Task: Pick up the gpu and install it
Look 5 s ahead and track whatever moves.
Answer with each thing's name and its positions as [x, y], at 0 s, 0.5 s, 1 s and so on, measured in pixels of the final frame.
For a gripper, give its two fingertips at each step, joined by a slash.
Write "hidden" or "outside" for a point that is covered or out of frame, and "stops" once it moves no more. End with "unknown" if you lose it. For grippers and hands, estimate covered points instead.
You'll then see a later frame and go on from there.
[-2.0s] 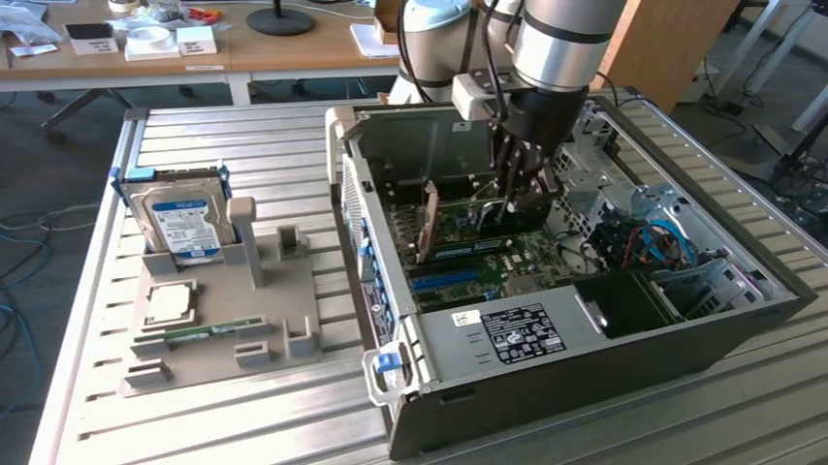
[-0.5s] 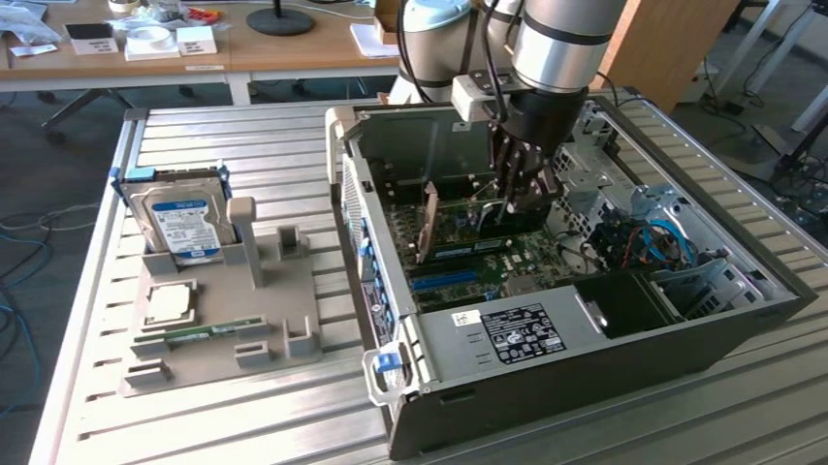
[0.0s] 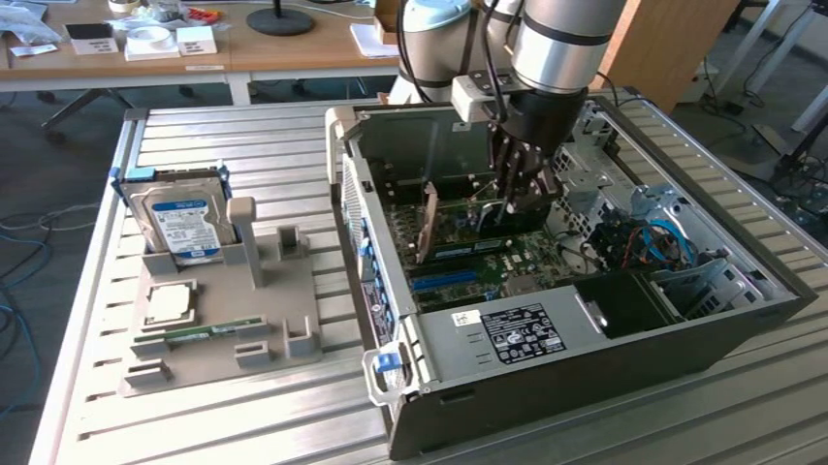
graphics card with metal bracket: [483, 222] [479, 227] [475, 232] [470, 236] [467, 239] [465, 241] [463, 243] [461, 244] stops
gripper: [500, 212]/[505, 221] [497, 215]/[503, 225] [493, 220]/[498, 230] [487, 226]/[492, 236] [481, 230]/[486, 240] [481, 232]/[486, 242] [479, 235]/[484, 245] [479, 235]/[484, 245] [477, 236]/[482, 246] [474, 237]/[479, 247] [472, 240]/[477, 250]

